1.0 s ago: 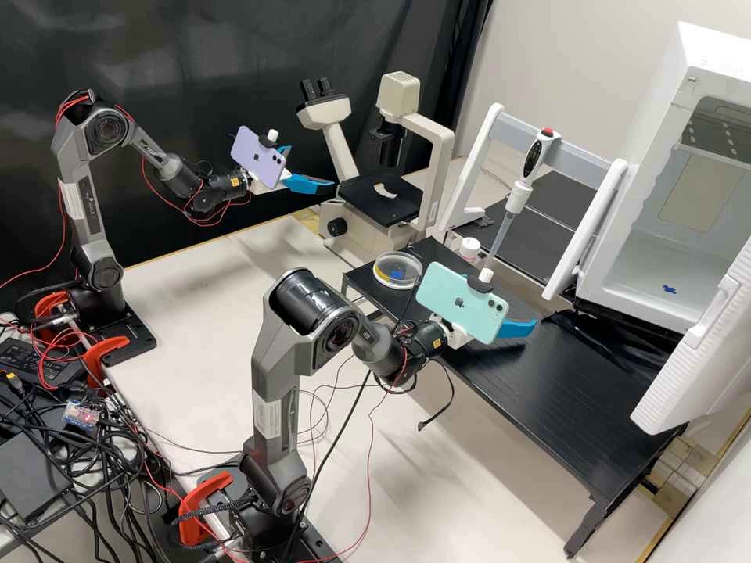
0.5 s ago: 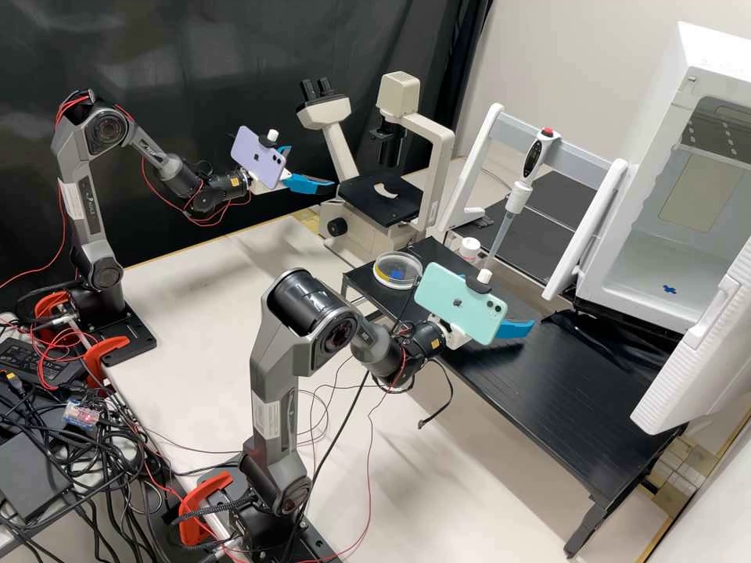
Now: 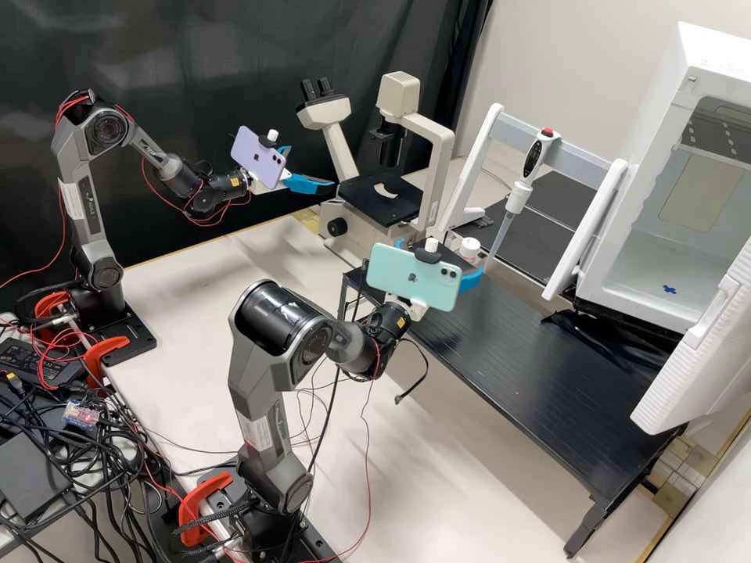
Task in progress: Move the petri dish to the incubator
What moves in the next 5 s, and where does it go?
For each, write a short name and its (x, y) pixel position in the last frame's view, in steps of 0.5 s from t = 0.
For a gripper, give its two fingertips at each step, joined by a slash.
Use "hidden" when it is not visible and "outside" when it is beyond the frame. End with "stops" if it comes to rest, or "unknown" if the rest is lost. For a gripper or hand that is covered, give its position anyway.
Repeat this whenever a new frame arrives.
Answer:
clear petri dish: hidden hidden hidden hidden hidden (398, 270) (398, 270) (399, 269) (400, 269) (430, 276) (496, 290)
robot's right gripper: (483, 274)/(410, 244) (459, 279)/(388, 255) (456, 279)/(385, 255) (455, 259)/(379, 239) (441, 263)/(366, 246) (440, 284)/(368, 264) (428, 278)/(389, 266) (427, 276)/(387, 264) (428, 276)/(388, 264) (433, 279)/(393, 266) (520, 304)/(481, 282)

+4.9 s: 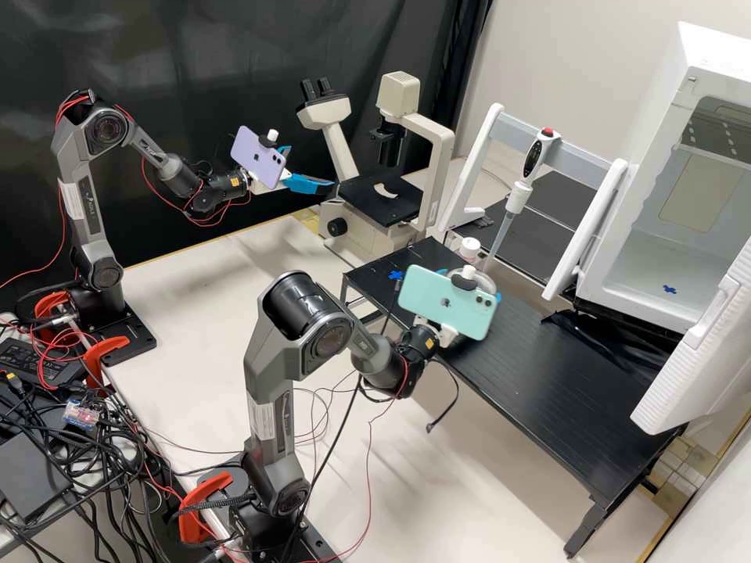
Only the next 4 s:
clear petri dish: (471, 285) (587, 305) (651, 312) hidden hidden (679, 292) stops
robot's right gripper: (496, 298)/(457, 278) (618, 323)/(577, 292) (686, 328)/(645, 296) (715, 316)/(674, 285) (710, 307)/(670, 278) (719, 321)/(648, 269) (699, 330)/(629, 278) (687, 357)/(619, 292) (620, 320)/(548, 260)

